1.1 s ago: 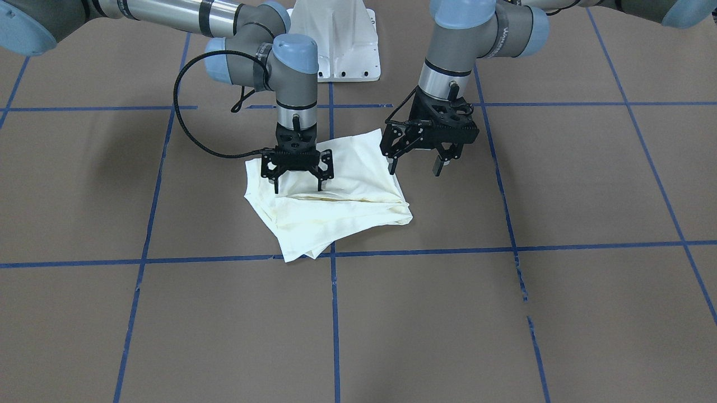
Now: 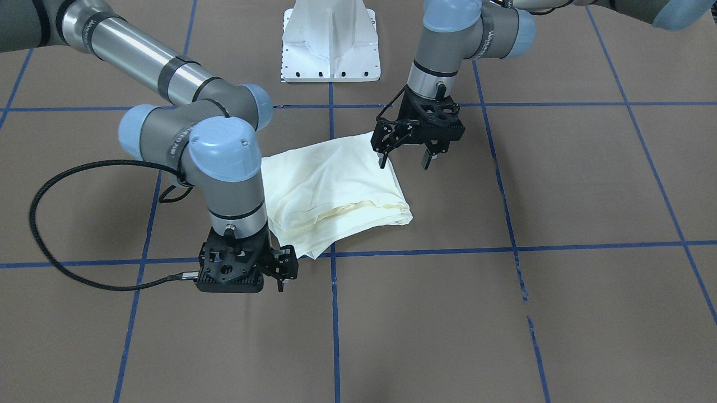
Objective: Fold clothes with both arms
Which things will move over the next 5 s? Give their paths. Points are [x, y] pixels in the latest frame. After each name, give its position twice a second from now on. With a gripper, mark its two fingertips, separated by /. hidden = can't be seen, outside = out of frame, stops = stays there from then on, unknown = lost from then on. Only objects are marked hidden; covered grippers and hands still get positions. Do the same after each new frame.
robot's left gripper: [413, 160]/[375, 159] [398, 138]/[360, 135] [476, 143]/[432, 135] [634, 156]/[579, 145] outside/[707, 126] outside outside outside outside outside outside
robot's right gripper: [267, 291]/[216, 291] [190, 297]/[135, 305] [17, 287]/outside outside outside outside outside stops

